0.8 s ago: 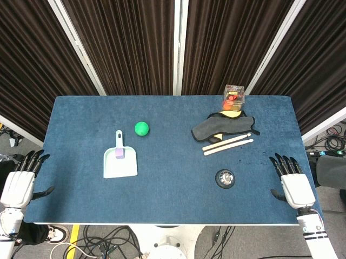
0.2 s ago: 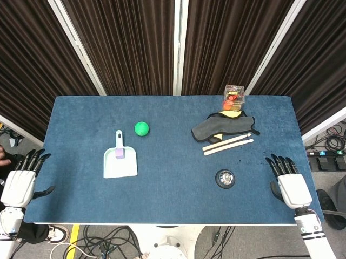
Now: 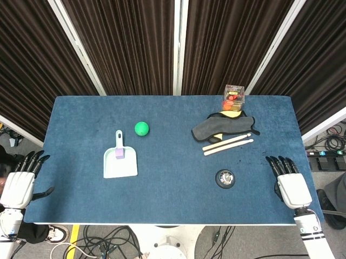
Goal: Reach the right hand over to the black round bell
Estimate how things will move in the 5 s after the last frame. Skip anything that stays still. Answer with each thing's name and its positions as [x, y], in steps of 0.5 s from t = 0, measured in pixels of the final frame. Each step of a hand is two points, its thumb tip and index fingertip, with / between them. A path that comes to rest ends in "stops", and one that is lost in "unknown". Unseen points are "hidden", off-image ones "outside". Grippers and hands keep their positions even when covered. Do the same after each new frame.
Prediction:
right robot hand: [277, 183]/[267, 157] [274, 186]/[261, 161] [260, 194]/[245, 171] [250, 197]/[233, 175] [247, 196]/[230, 174] [245, 196]/[229, 176] [245, 196]/[228, 176] [245, 196]/[229, 175] [245, 196]/[229, 176] [245, 195]/[229, 174] [246, 194]/[229, 172]

